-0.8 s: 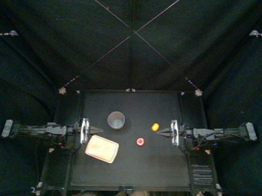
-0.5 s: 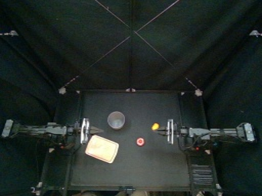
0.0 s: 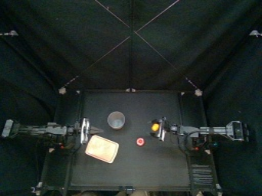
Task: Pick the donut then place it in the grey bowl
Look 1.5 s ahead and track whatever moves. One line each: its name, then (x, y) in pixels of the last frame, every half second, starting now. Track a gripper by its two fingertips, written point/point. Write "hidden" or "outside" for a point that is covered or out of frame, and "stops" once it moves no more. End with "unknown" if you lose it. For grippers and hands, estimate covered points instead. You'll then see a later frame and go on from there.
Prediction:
right gripper: (152, 122)/(150, 133) (146, 127)/(145, 139) (142, 133)/(143, 144) (139, 137)/(140, 148)

